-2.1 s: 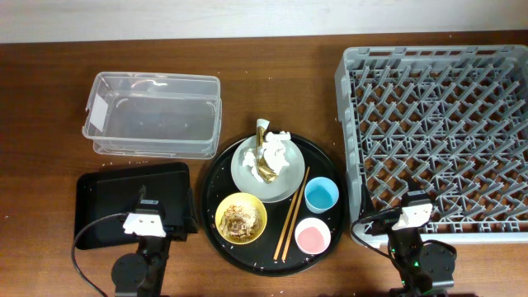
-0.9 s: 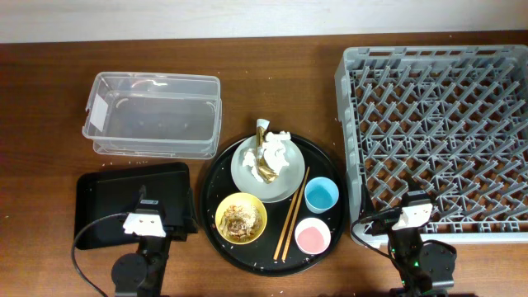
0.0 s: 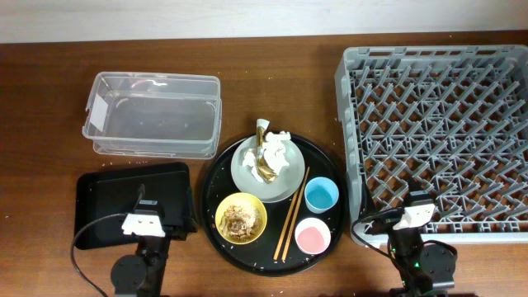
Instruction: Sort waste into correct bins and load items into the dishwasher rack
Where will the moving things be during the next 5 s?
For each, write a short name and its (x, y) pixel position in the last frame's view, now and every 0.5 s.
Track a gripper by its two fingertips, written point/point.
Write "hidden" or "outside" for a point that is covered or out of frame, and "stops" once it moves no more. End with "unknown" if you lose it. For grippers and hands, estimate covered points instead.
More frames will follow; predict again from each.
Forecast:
gold foil wrapper: (263, 152) (263, 152) (263, 152) (264, 153) (256, 151) (220, 135) (185, 119) (181, 116) hidden hidden hidden
small crumpled white napkin: (252, 163) (252, 163) (252, 163) hidden hidden hidden hidden hidden hidden hidden (200, 131)
robot's left gripper: (145, 185)/(189, 188) (142, 185)/(187, 186) (149, 160)/(194, 162) (258, 151)/(281, 162) (261, 165)/(261, 165) (181, 110)/(182, 110) (240, 144)/(262, 152) (247, 166)/(247, 166) (177, 110)/(189, 110) (198, 112)/(224, 115) (217, 112)/(240, 113)
robot's right gripper: (364, 184)/(406, 177) (372, 182)/(414, 181) (369, 185)/(412, 187) (369, 186)/(412, 187) (369, 188)/(412, 189) stops

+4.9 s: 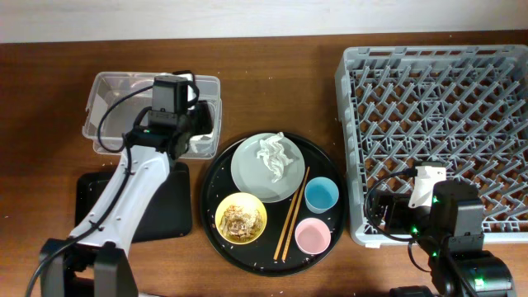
large crumpled white napkin: (275, 155) hidden hidden (167, 134) stops
yellow bowl: (241, 218) (241, 218) (241, 218) (241, 218) (241, 218) (235, 212) (220, 198) (179, 187) (163, 176) (164, 165) (162, 161)
food scraps: (239, 222) (239, 222) (239, 222) (239, 222) (239, 222) (234, 216) (220, 202) (174, 191) (155, 191) (156, 197) (156, 199)
robot's left gripper: (190, 112)/(209, 110) (268, 149)/(290, 158) (260, 140)/(260, 140) (158, 104)/(183, 101) (246, 182)/(270, 187) (264, 216)/(265, 216) (246, 198)/(246, 198) (182, 174)/(182, 174) (169, 171)/(169, 171) (167, 164)/(167, 164) (164, 163)/(164, 163)

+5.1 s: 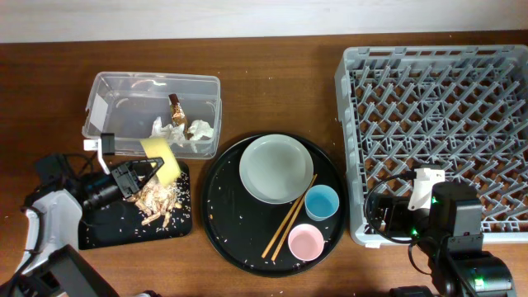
yellow bowl: (161, 160) (163, 162) (197, 181) (236, 209) stops
pink cup: (306, 242) (306, 242) (306, 242) (305, 242) (296, 242) (292, 231) (305, 178) (311, 157) (312, 156) (347, 160) (429, 174)
robot's left gripper: (163, 160)/(163, 160) (164, 159)/(164, 159) (240, 190)/(240, 190) (243, 211)/(265, 215) (284, 223)/(303, 236) (271, 208)/(271, 208) (291, 149)/(291, 149) (298, 154)/(298, 154) (299, 154)/(299, 154) (230, 153)/(244, 151) (206, 146)/(222, 145)
robot's right gripper: (369, 195)/(411, 197) (368, 196)/(410, 197) (368, 195)/(410, 197) (368, 195)/(410, 197) (368, 197)/(410, 198) (371, 197)/(414, 199) (315, 184)/(335, 163) (310, 178)/(315, 154) (311, 175)/(314, 158) (334, 168)/(351, 163) (478, 158)/(501, 173)

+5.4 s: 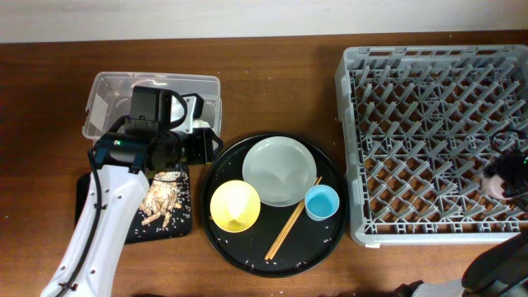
blue cup: (322, 202) (322, 202) (321, 202) (313, 188) (276, 124) (291, 133) (301, 133) (357, 138) (462, 162) (456, 170) (450, 177)
grey plate: (280, 171) (280, 171) (280, 171) (278, 170) (268, 168) stops
wooden chopstick: (291, 218) (291, 218) (291, 218) (289, 216) (279, 209) stops
wooden chopstick: (295, 218) (295, 218) (295, 218) (293, 216) (283, 210) stops
robot's left gripper: (206, 146)/(222, 145) (208, 145)/(228, 144) (294, 166)/(314, 175) (305, 192)/(305, 192) (264, 121)/(264, 121) (286, 130)/(286, 130) (285, 131)/(286, 131) (214, 142)/(234, 138) (196, 136)/(219, 133) stops
robot's right gripper: (488, 176)/(511, 198) (456, 144)/(490, 173) (381, 160)/(424, 167) (383, 160)/(426, 168) (346, 152)/(375, 149) (299, 162)/(306, 140) (300, 156)/(304, 143) (375, 141)/(398, 143) (451, 171)/(476, 185) (449, 171)/(475, 185) (436, 163)/(474, 184)

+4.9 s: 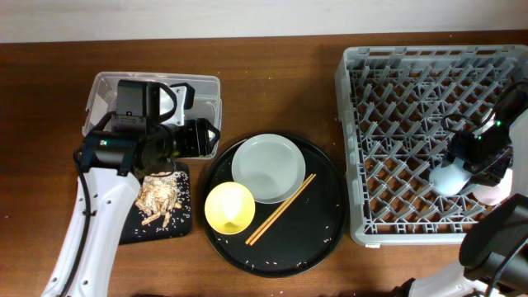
yellow bowl: (229, 208) (229, 208) (229, 208) (229, 208) (229, 208) (316, 121) hidden hidden (388, 111) hidden hidden
grey plate: (268, 168) (268, 168) (268, 168) (268, 168) (268, 168) (268, 168) (268, 168) (268, 168) (268, 168) (275, 154) (284, 137)
robot's left gripper: (196, 137)/(219, 134) (193, 141)/(219, 138) (173, 165)/(202, 160) (155, 173)/(187, 165) (154, 173)/(186, 165) (153, 173)/(187, 164) stops
robot's right gripper: (441, 165)/(469, 180) (423, 152)/(460, 173) (303, 158)/(339, 147) (249, 200)/(273, 189) (250, 206)/(257, 203) (302, 141)/(302, 141) (453, 84)/(453, 84) (422, 104)/(423, 104) (388, 127)/(396, 128) (304, 140)/(318, 138) (299, 167)/(306, 166)

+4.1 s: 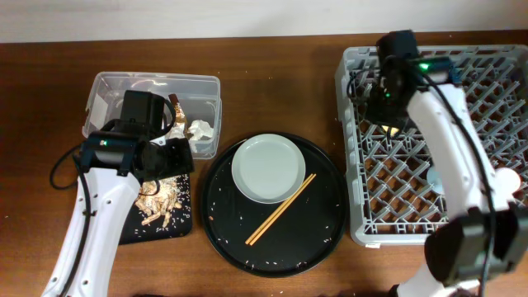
grey plate: (268, 168) (277, 151) (286, 133) (295, 116) hidden hidden (480, 97) stops
wooden chopstick: (279, 209) (279, 209) (279, 209) (279, 209) (279, 209) (279, 209) (279, 209) (279, 209) (279, 209) (271, 200) (259, 187)
robot's right gripper: (381, 118)/(391, 120) (299, 150)/(312, 148) (300, 166)/(302, 166) (332, 116)/(332, 116) (519, 68)/(519, 68) (518, 89)/(518, 89) (457, 94)/(480, 99) (305, 160)/(325, 162) (285, 207)/(304, 210) (292, 205)/(308, 210) (296, 203)/(307, 207)

